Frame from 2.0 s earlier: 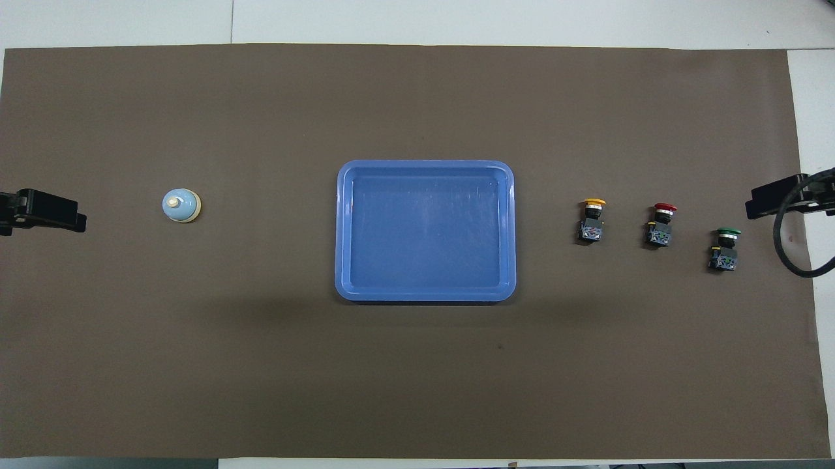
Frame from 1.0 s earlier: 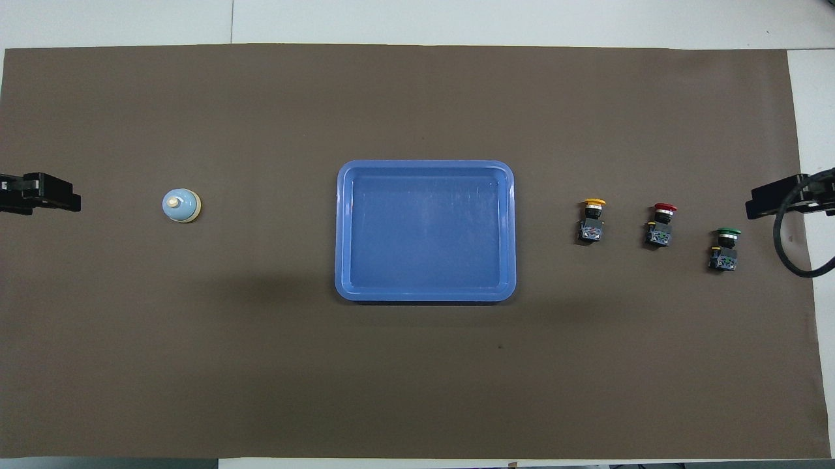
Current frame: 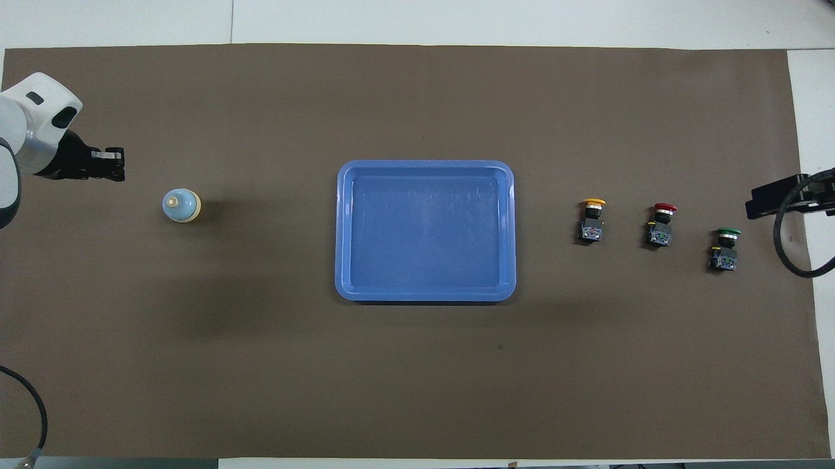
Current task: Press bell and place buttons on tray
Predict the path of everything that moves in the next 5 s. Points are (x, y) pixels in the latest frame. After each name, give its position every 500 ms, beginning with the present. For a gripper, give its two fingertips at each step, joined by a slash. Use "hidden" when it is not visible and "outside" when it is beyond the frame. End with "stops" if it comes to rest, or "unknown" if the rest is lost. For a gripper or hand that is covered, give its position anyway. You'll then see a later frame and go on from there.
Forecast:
robot's left gripper: (116, 171)/(115, 171) (138, 176)/(138, 176) (160, 182)/(160, 182) (164, 185)/(164, 185) (170, 191)/(169, 191) (143, 185)/(141, 186) (82, 199)/(32, 210) (61, 211)/outside stops
robot's right gripper: (829, 206)/(754, 209) (830, 206)/(755, 209) (831, 206)/(756, 209) (832, 206)/(757, 209) (832, 206)/(757, 209) outside/(761, 211) (828, 210)/(754, 213) (735, 212)/(671, 212) (648, 202)/(596, 199) (627, 213)/(580, 208) (620, 222)/(574, 216)

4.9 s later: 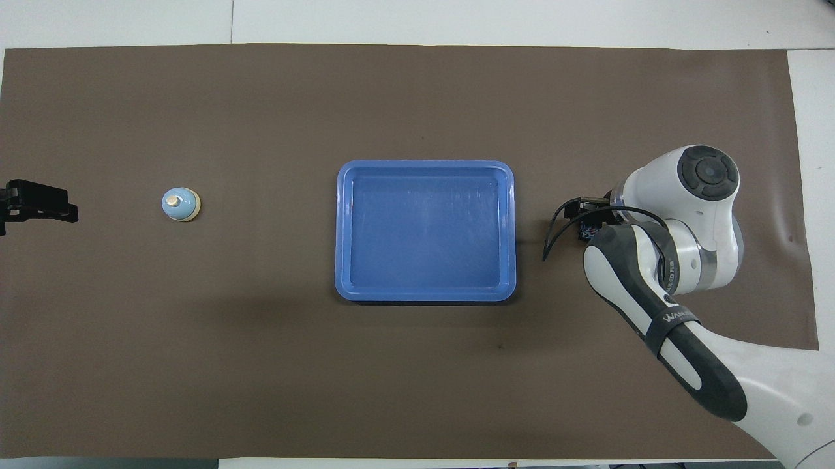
yellow push button: (592, 221) (592, 221) (591, 216) (525, 204) (478, 213) (473, 222) stops
robot's right gripper: (620, 221)/(575, 216) (605, 217)/(580, 214) (600, 210)/(580, 208) (544, 191)/(522, 186) (480, 214)/(460, 211) (485, 221)/(464, 218) (528, 206)/(481, 194) (653, 197)/(601, 184) (702, 216)/(654, 206) (686, 233)/(641, 225) (667, 232)/(647, 228)

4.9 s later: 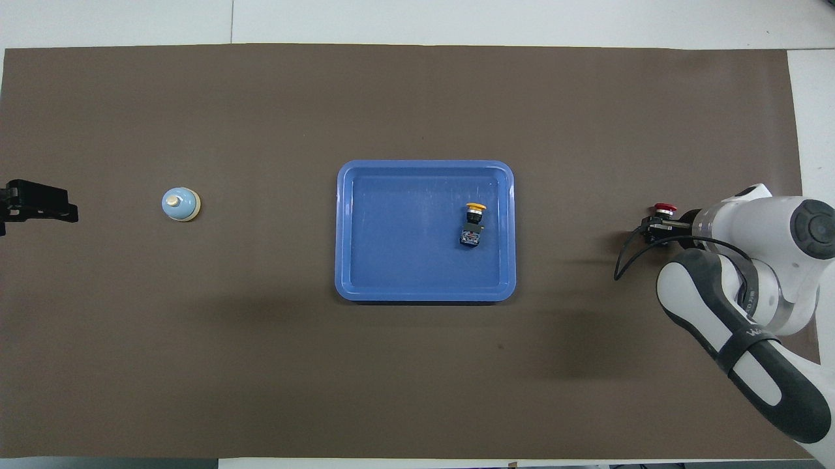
red push button: (661, 225) (660, 220) (601, 193) (518, 198) hidden (433, 220) stops
robot's right gripper: (671, 233)/(644, 228) (665, 226)/(646, 223) (592, 200)/(571, 196) (483, 213)/(462, 210) (442, 227)/(423, 224) (450, 227)/(418, 222) (492, 204)/(442, 192) (623, 186)/(567, 171) (732, 194)/(677, 182) (775, 237)/(725, 226) (759, 253)/(711, 243)

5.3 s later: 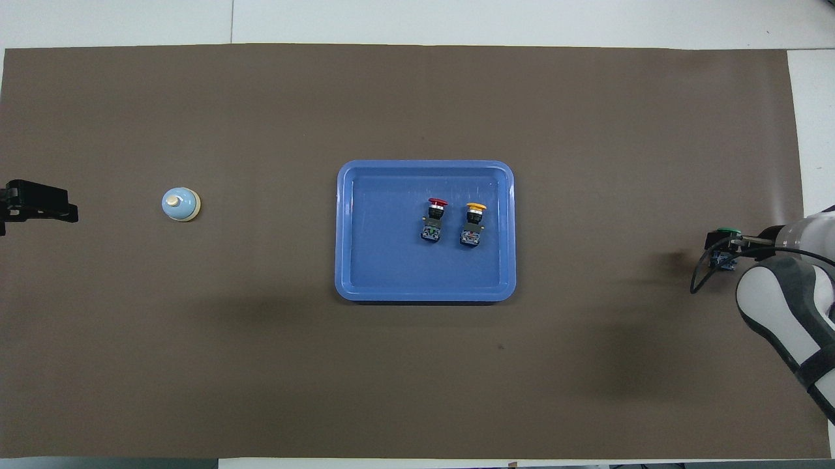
green push button: (725, 250) (725, 250) (716, 235) (677, 211) (503, 217) hidden hidden hidden (389, 238) stops
robot's right gripper: (754, 255)/(707, 245) (735, 253)/(710, 248) (726, 243)/(705, 239) (633, 210)/(611, 206) (510, 224)/(488, 221) (421, 229)/(400, 227) (407, 233)/(386, 232) (409, 242)/(371, 237) (435, 224)/(387, 213) (539, 191)/(485, 176) (648, 176)/(589, 170)

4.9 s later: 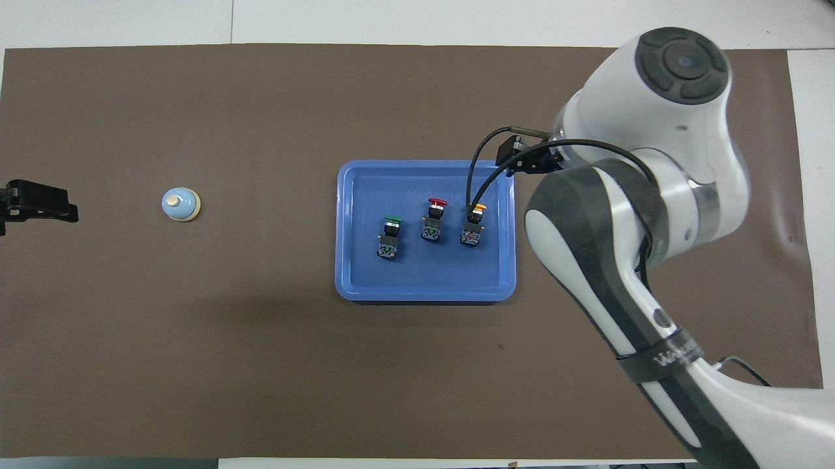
robot's left gripper: (64, 211)/outside (64, 211)/outside (64, 211)/outside (64, 211)/outside (64, 211)/outside (64, 211)/outside (64, 207)/outside (90, 181)/(30, 193) (119, 167)/(102, 170) (134, 177)/(133, 177) (146, 180)/(145, 180)
robot's right gripper: (625, 175)/(567, 167) (709, 184)/(647, 185) (820, 221)/(745, 224) stops

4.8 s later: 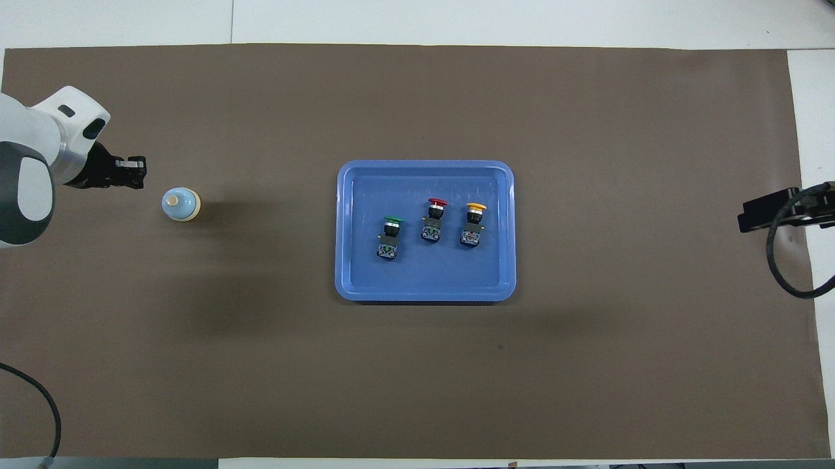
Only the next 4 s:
robot's left gripper: (137, 179)/(136, 179) (155, 183)/(155, 184) (164, 188)/(164, 188) (169, 191)/(168, 191) (132, 175)/(130, 176) (61, 198)/(21, 206) (59, 214)/outside (67, 217)/outside (68, 218)/outside

